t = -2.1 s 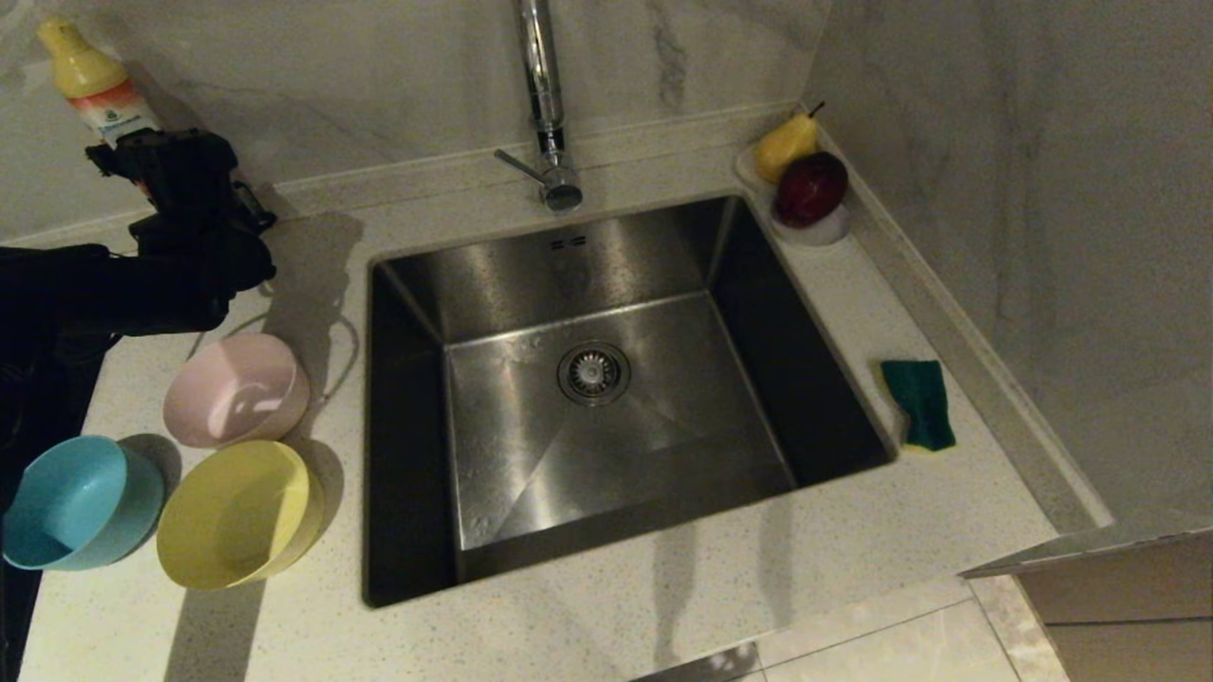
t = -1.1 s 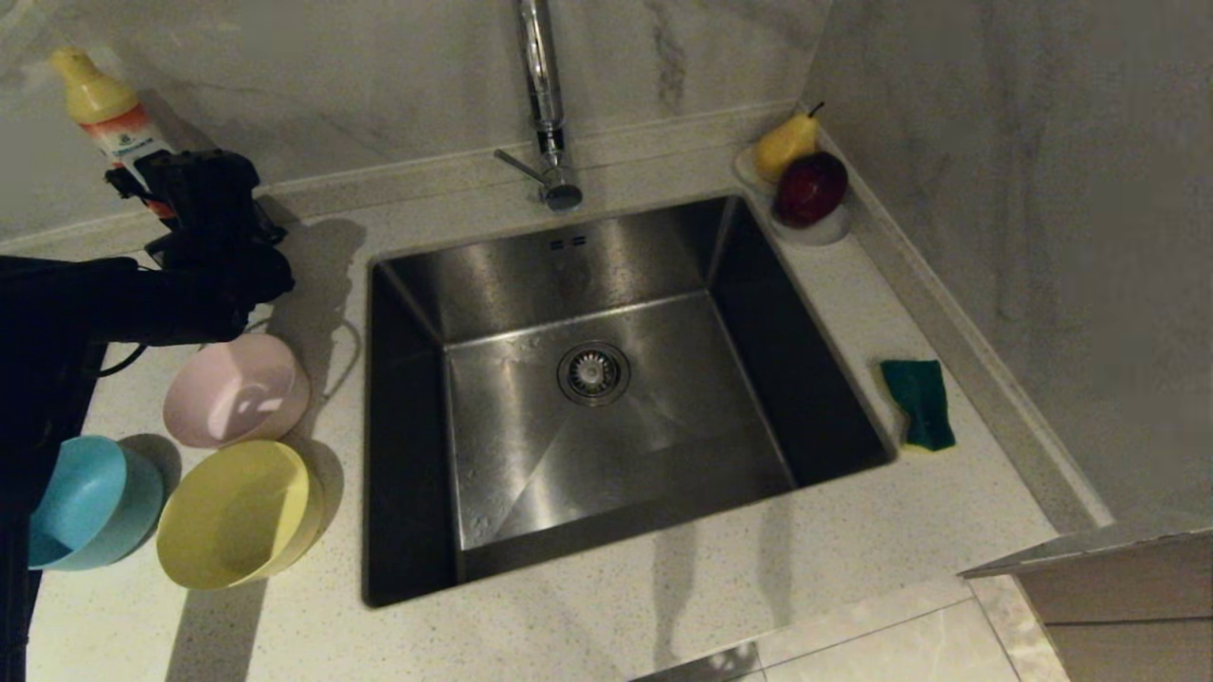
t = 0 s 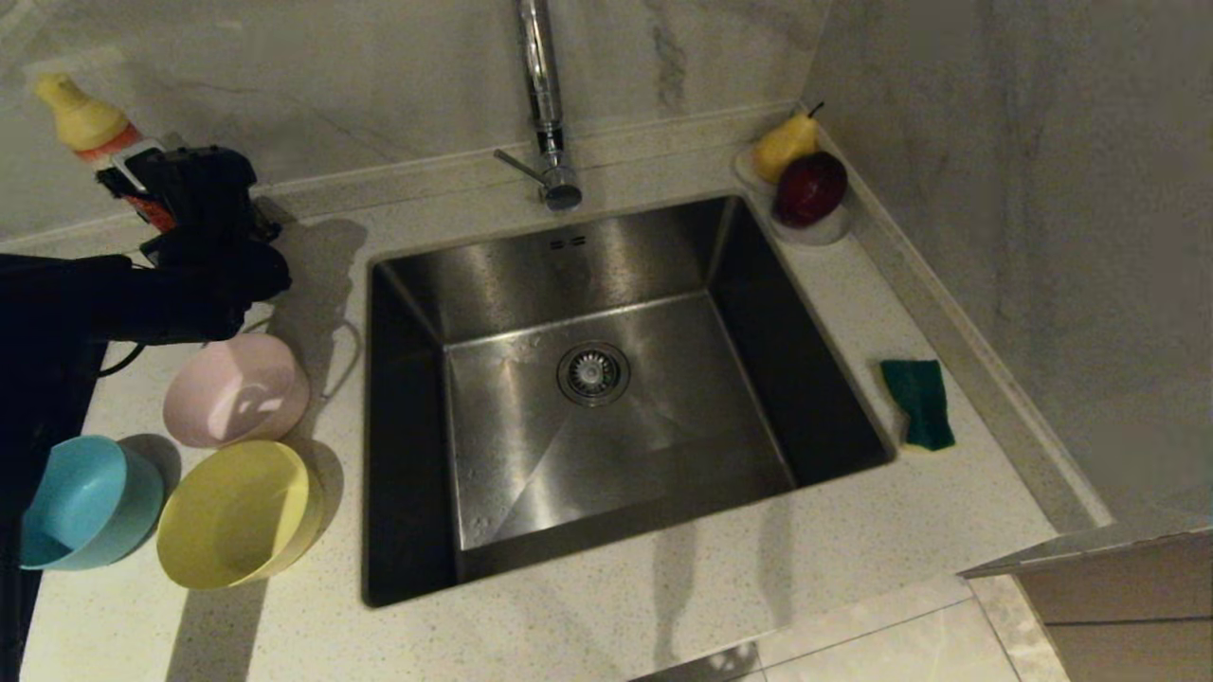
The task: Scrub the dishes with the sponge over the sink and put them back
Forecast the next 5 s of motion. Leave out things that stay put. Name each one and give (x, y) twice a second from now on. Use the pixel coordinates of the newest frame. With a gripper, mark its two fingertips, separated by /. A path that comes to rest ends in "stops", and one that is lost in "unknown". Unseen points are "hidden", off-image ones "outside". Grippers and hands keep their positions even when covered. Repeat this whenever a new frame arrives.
robot's left gripper: (159, 244)/(228, 210) (73, 169)/(169, 123) outside outside outside (181, 76)/(182, 75) (368, 117)/(369, 116) (420, 119)/(421, 119) (470, 129)/(471, 128) (480, 132)/(481, 132) (484, 141)/(485, 140)

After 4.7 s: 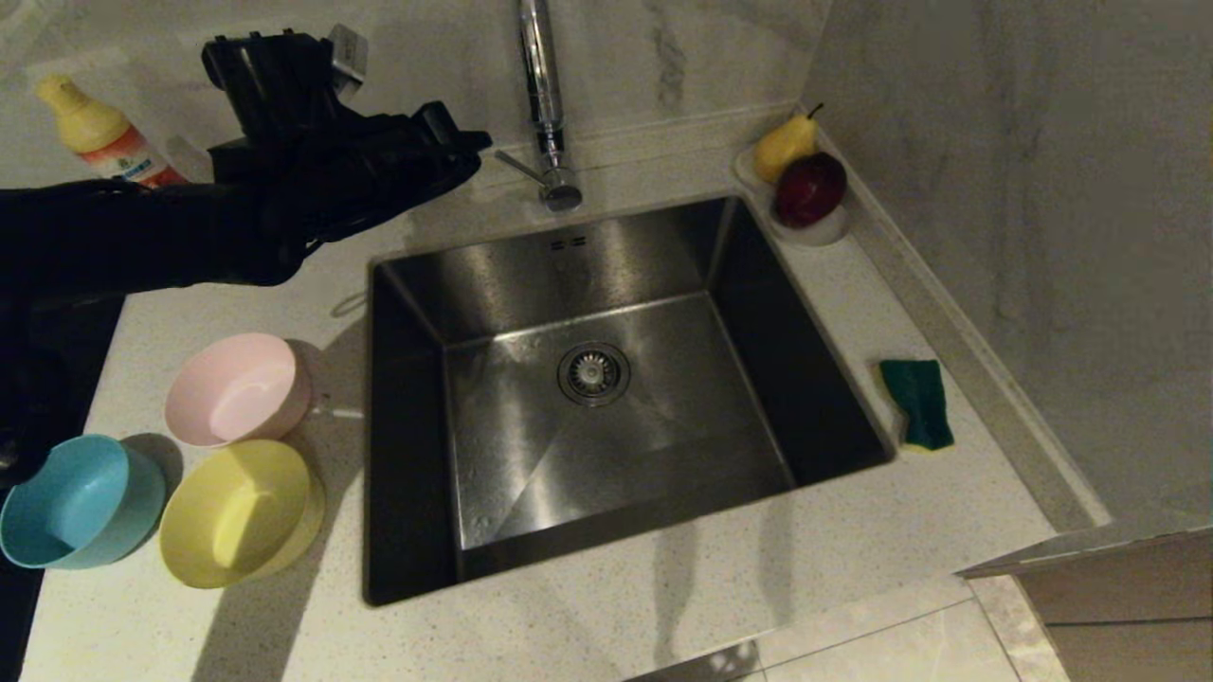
robot's left gripper: (482, 138)/(482, 138) (486, 141)/(486, 141) (491, 147)/(492, 147) (496, 151)/(497, 151) (512, 156)/(512, 156) (524, 166)/(525, 166) (474, 120)/(475, 120) (358, 69)/(359, 68) (128, 59)/(130, 59) outside outside

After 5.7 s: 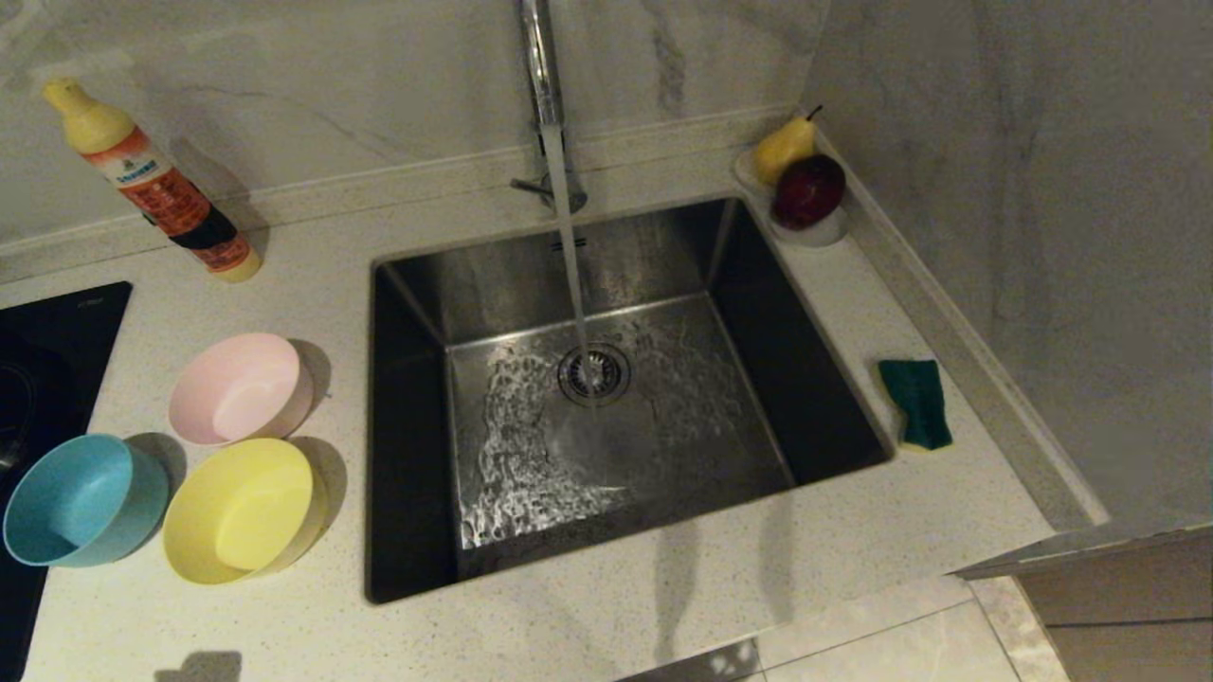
robot's right gripper: outside outside outside outside outside outside (1062, 457)/(1077, 451) (956, 508)/(1020, 482) (922, 500)/(1007, 477) (903, 500)/(995, 476) (879, 475)/(972, 453)

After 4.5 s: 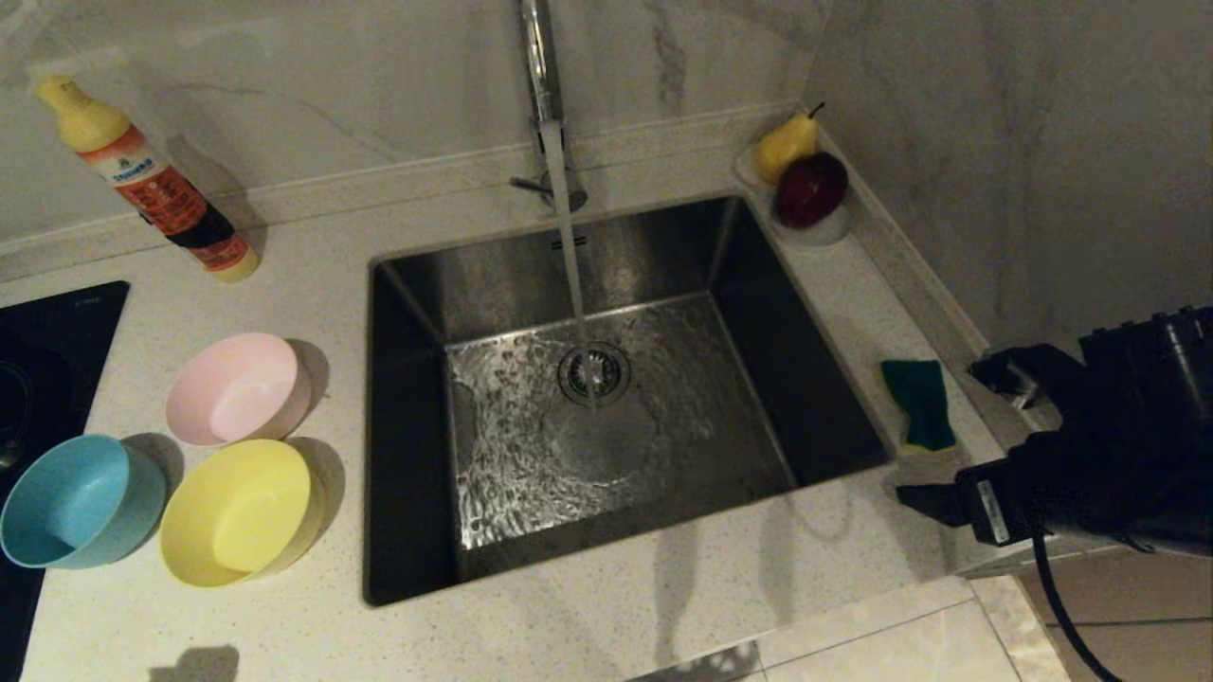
green and yellow sponge: (917, 405) (917, 405) (917, 405) (917, 405) (917, 405) (917, 405) (924, 403) (942, 402) (934, 419) (922, 435) (927, 432)
robot's right gripper: (900, 497)/(993, 473) (878, 473)/(971, 452) (873, 462)/(966, 443) (874, 449)/(967, 431) (891, 435)/(965, 423) (926, 435)/(928, 434) (932, 435)/(933, 435) (963, 430)/(965, 430) (952, 457)/(954, 456) (937, 468)/(938, 467) (917, 469)/(961, 460)

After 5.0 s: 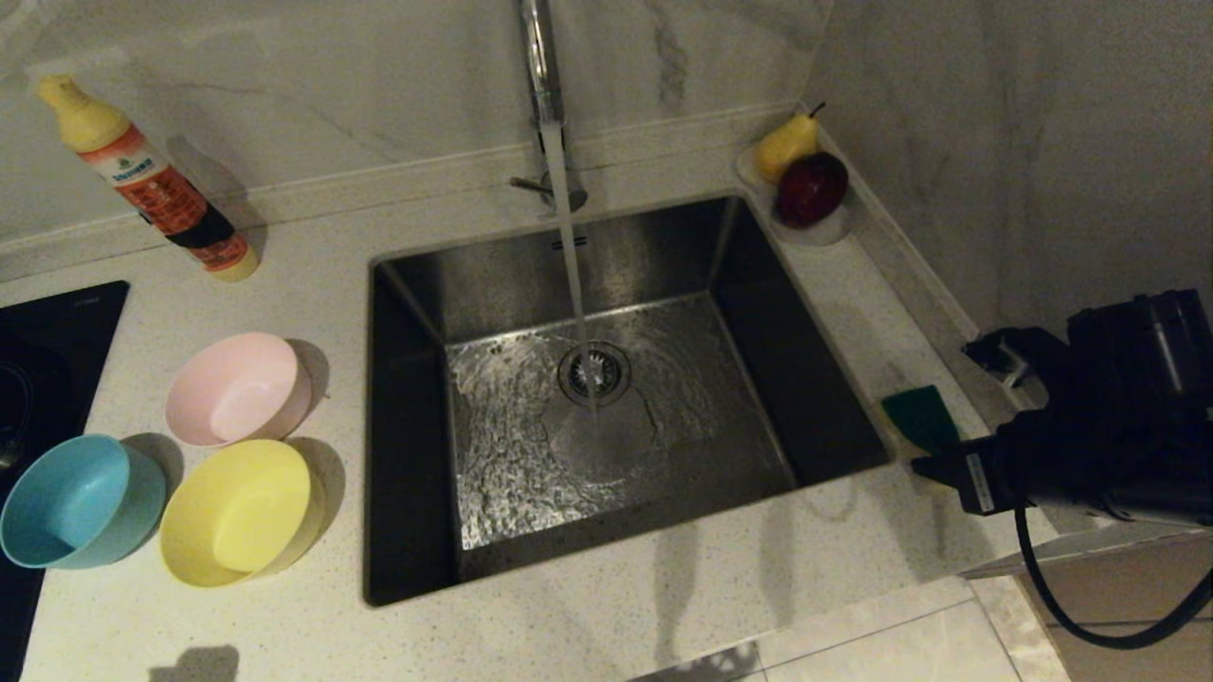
green and yellow sponge: (927, 432) (927, 432) (927, 432) (927, 432) (926, 433) (924, 435) (928, 432) (939, 423) (951, 415) (936, 427) (904, 453)
robot's right gripper: (917, 469)/(961, 460) (908, 473)/(983, 457) (902, 485)/(990, 466) (898, 494)/(988, 474) (905, 495)/(976, 479) (940, 488)/(942, 488) (942, 477)/(944, 477) (966, 454)/(968, 454) (980, 494)/(982, 493) (973, 516)/(974, 515) (964, 517)/(965, 515)

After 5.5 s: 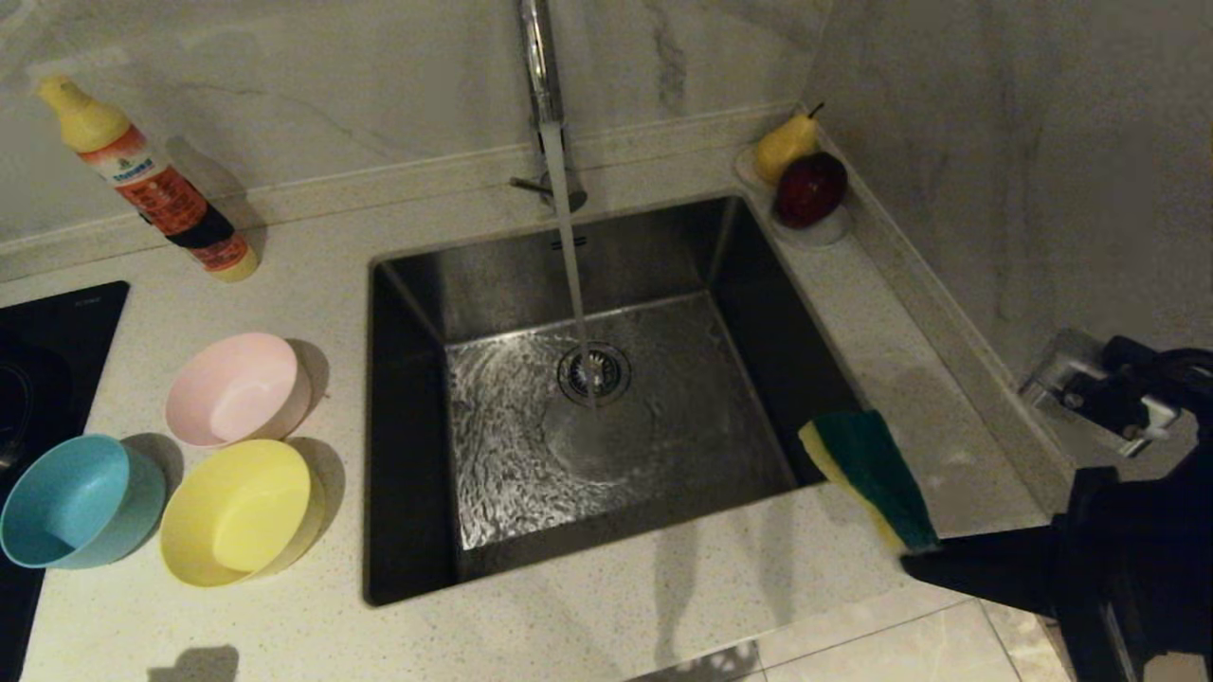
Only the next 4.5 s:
green and yellow sponge: (870, 481) (842, 504) (813, 527) (798, 498) (804, 484) (798, 486) (795, 490) (791, 494) (783, 499) (779, 502)
robot's left gripper: outside outside outside outside outside outside outside outside (1, 479)/(2, 478) outside/(37, 456)
robot's right gripper: (906, 567)/(907, 565) (877, 545)/(879, 543) (851, 611)/(852, 609) (832, 588)/(833, 586) (833, 570)/(834, 568) (829, 574)/(830, 573) (830, 581)/(831, 579) (822, 580)/(823, 579) (812, 585)/(813, 583) (810, 588)/(811, 586)

